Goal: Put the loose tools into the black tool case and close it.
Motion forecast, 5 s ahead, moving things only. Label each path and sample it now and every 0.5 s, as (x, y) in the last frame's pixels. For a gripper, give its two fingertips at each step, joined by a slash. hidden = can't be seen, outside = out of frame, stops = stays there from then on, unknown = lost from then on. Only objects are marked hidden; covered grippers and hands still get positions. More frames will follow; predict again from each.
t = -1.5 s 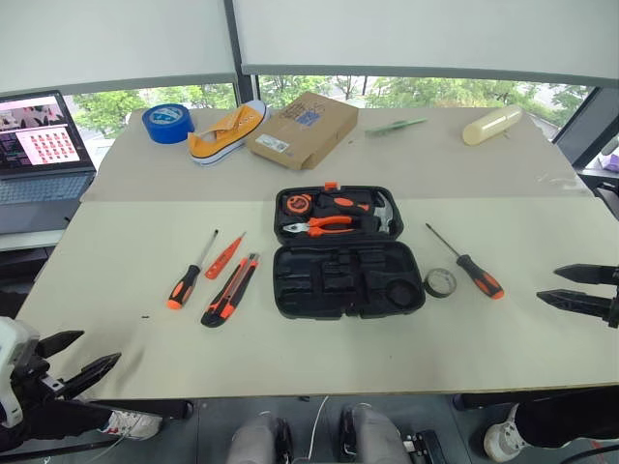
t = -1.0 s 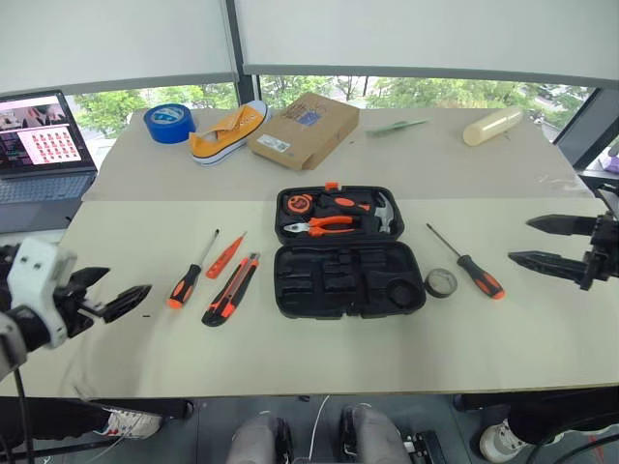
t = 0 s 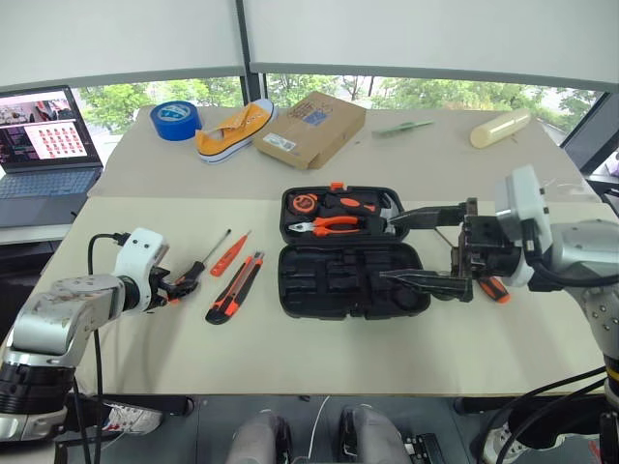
flathead screwdriver: (193, 273) (257, 262) (321, 252) (334, 250) stops
left gripper: (174, 277)/(198, 284) (240, 263)/(253, 272) (305, 248)/(307, 260) (320, 246)/(320, 257) (323, 246)/(323, 256) (326, 246)/(326, 255) (334, 249)/(332, 254) (297, 248)/(300, 271) (251, 246)/(258, 292) (258, 243)/(272, 287) (265, 237)/(279, 283)
right gripper: (387, 220)/(379, 275) (428, 231)/(410, 276) (469, 242)/(441, 278) (477, 244)/(447, 278) (475, 243)/(445, 276) (473, 242)/(443, 275) (475, 241)/(444, 272) (516, 263)/(484, 288) (573, 289)/(537, 306) (502, 270)/(469, 285) (495, 276)/(475, 284)

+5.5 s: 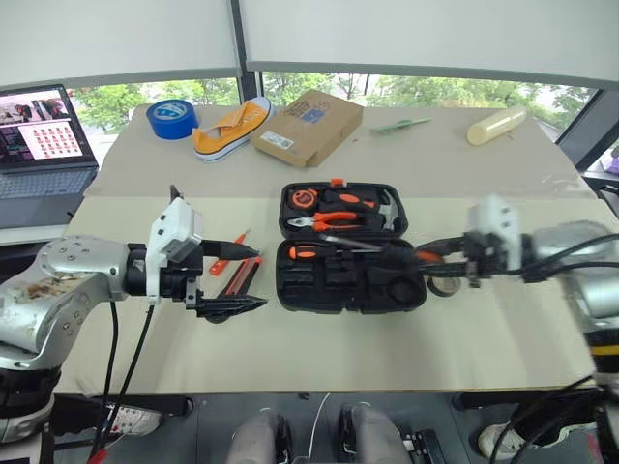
Phillips screwdriver: (392, 251) (383, 255) (374, 259) (367, 262) (367, 262) (367, 262) (367, 262) (367, 262) (367, 262) (369, 262) (373, 263)
orange voltage tester pen: (227, 256) (227, 256) (227, 256) (227, 256) (227, 256) (227, 256) (228, 256) (229, 255) (231, 253) (253, 257) (288, 263)
left gripper: (260, 253)/(268, 302) (261, 251)/(269, 298) (261, 248)/(269, 295) (263, 246)/(272, 293) (265, 246)/(273, 291) (243, 250)/(258, 290) (219, 250)/(238, 283) (221, 249)/(242, 272) (223, 247)/(246, 261) (248, 252)/(265, 260) (284, 258)/(293, 266)
right gripper: (414, 249)/(416, 270) (399, 243)/(399, 268) (384, 237)/(383, 267) (367, 234)/(364, 261) (359, 250)/(357, 259) (361, 237)/(361, 243) (380, 219)/(375, 233) (387, 226)/(378, 253) (394, 232)/(381, 273) (410, 239)/(394, 280) (428, 254)/(408, 293)

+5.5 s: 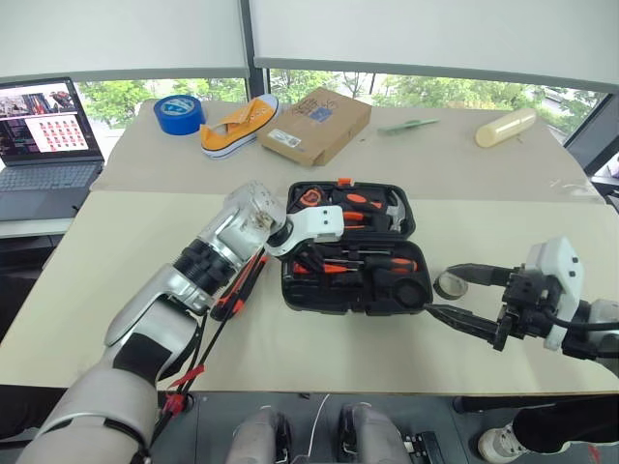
orange and black utility knife: (234, 288) (234, 288) (234, 288) (237, 287) (241, 285) (245, 284) (246, 283) (240, 274) (287, 262) (348, 284) (340, 292)
left gripper: (320, 264)/(321, 273) (328, 260)/(326, 270) (333, 254)/(328, 266) (311, 256)/(314, 267) (260, 266)/(275, 285) (209, 275)/(236, 303) (218, 285)/(245, 303) (223, 279)/(241, 291) (268, 259)/(279, 278) (320, 280)/(327, 297) (315, 285)/(324, 308)
right gripper: (446, 269)/(423, 305) (446, 265)/(422, 302) (446, 262)/(422, 298) (436, 259)/(415, 296) (419, 259)/(402, 298) (402, 259)/(389, 300) (400, 261)/(387, 303) (408, 263)/(393, 304) (416, 272)/(400, 312) (417, 278)/(399, 318) (418, 278)/(399, 318)

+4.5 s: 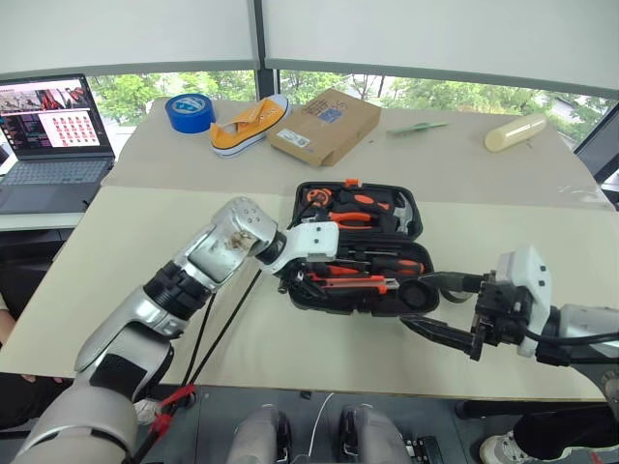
orange and black utility knife: (348, 284) (340, 292) (340, 293) (340, 293) (340, 293) (340, 293) (345, 293) (342, 293) stops
black tape roll: (453, 286) (453, 286) (453, 286) (453, 286) (453, 286) (453, 286) (453, 286) (453, 286) (453, 286) (451, 285) (455, 261)
left gripper: (320, 280)/(327, 297) (315, 285)/(324, 308) (329, 263)/(325, 282) (332, 278)/(329, 285) (340, 283)/(338, 287) (308, 286)/(305, 292) (310, 286)/(308, 292) (305, 268)/(301, 292) (296, 254)/(291, 301) (294, 245)/(292, 299) (295, 247)/(294, 302)
right gripper: (417, 278)/(399, 318) (418, 278)/(399, 318) (418, 279)/(400, 318) (420, 282)/(402, 320) (424, 287)/(403, 323) (427, 284)/(405, 320) (428, 293)/(407, 328) (447, 289)/(426, 321) (468, 283)/(447, 313) (450, 281)/(435, 305) (445, 260)/(437, 270)

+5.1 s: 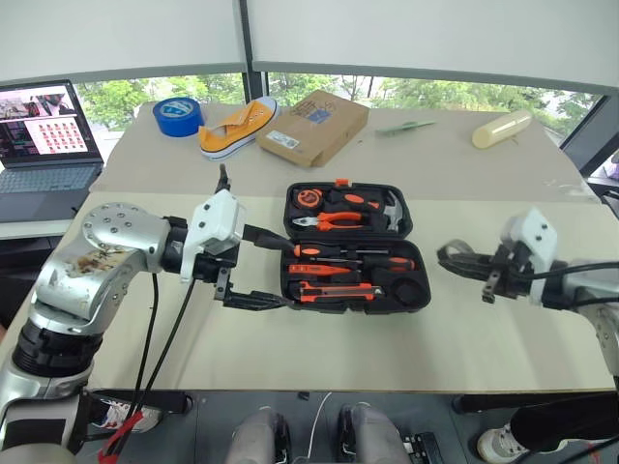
black tool case: (358, 250) (358, 250) (358, 250) (358, 250) (356, 251) (351, 270) (347, 298) (347, 299) (346, 301) (344, 295) (343, 279)
flathead screwdriver: (333, 252) (333, 252) (333, 252) (333, 252) (332, 253) (327, 272) (321, 301) (322, 302) (321, 304) (319, 300) (319, 290)
Phillips screwdriver: (377, 263) (377, 263) (377, 263) (377, 263) (376, 264) (374, 284) (371, 310) (372, 311) (371, 312) (369, 308) (368, 297)
orange voltage tester pen: (323, 270) (323, 270) (323, 270) (323, 270) (321, 269) (315, 292) (311, 327) (312, 329) (311, 331) (309, 326) (309, 313)
orange and black utility knife: (339, 293) (339, 293) (339, 293) (339, 293) (336, 292) (333, 315) (334, 353) (335, 356) (333, 358) (331, 352) (331, 337)
black tape roll: (456, 255) (432, 266) (416, 288) (413, 293) (412, 294) (414, 314) (418, 341) (416, 344) (416, 345) (413, 339) (411, 326)
left gripper: (295, 247)/(294, 303) (294, 247)/(291, 302) (293, 246)/(289, 299) (286, 252)/(284, 279) (280, 259)/(280, 263) (274, 286)/(274, 292) (259, 313)/(259, 320) (258, 265)/(257, 272) (280, 235)/(276, 244) (279, 240)/(275, 248) (268, 226)/(267, 234)
right gripper: (446, 255)/(438, 262) (425, 269)/(415, 286) (413, 289)/(401, 322) (429, 269)/(421, 289) (432, 262)/(432, 267) (429, 290)/(430, 298) (435, 308)/(437, 316) (423, 270)/(424, 275) (396, 234)/(396, 241) (390, 231)/(391, 239) (392, 221)/(393, 229)

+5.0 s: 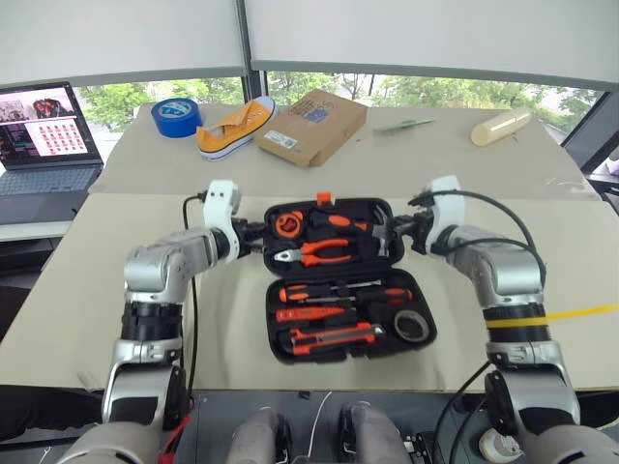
black tool case: (343, 279) (337, 236) (337, 248) (335, 259) (333, 269) (332, 282) (336, 284) (335, 285) (334, 286) (335, 286) (340, 252)
flathead screwdriver: (319, 290) (314, 257) (313, 270) (310, 279) (308, 285) (306, 289) (314, 285) (313, 285) (311, 285) (312, 287) (318, 264)
Phillips screwdriver: (368, 297) (360, 265) (359, 280) (357, 292) (354, 300) (354, 307) (361, 303) (360, 303) (359, 304) (360, 304) (363, 276)
orange voltage tester pen: (309, 313) (305, 277) (301, 291) (297, 301) (293, 307) (290, 310) (297, 304) (296, 305) (295, 305) (297, 307) (304, 283)
orange and black utility knife: (331, 337) (323, 300) (320, 316) (314, 327) (309, 335) (304, 339) (310, 333) (310, 333) (309, 334) (310, 336) (319, 308)
black tape roll: (411, 326) (397, 292) (396, 310) (392, 325) (388, 335) (384, 346) (390, 341) (389, 342) (389, 343) (391, 343) (396, 309)
left gripper: (268, 226)/(267, 234) (265, 188)/(264, 195) (262, 197)/(263, 204) (257, 205)/(261, 211) (243, 226)/(251, 233) (203, 274)/(225, 284) (190, 266)/(226, 278) (243, 234)/(265, 246) (293, 227)/(295, 240) (279, 224)/(279, 238) (277, 198)/(276, 208)
right gripper: (392, 221)/(393, 229) (396, 188)/(396, 198) (406, 199)/(404, 207) (412, 211)/(408, 216) (416, 232)/(408, 242) (431, 281)/(410, 309) (458, 265)/(422, 296) (436, 232)/(410, 246) (393, 238)/(392, 246) (398, 236)/(398, 245) (401, 203)/(401, 213)

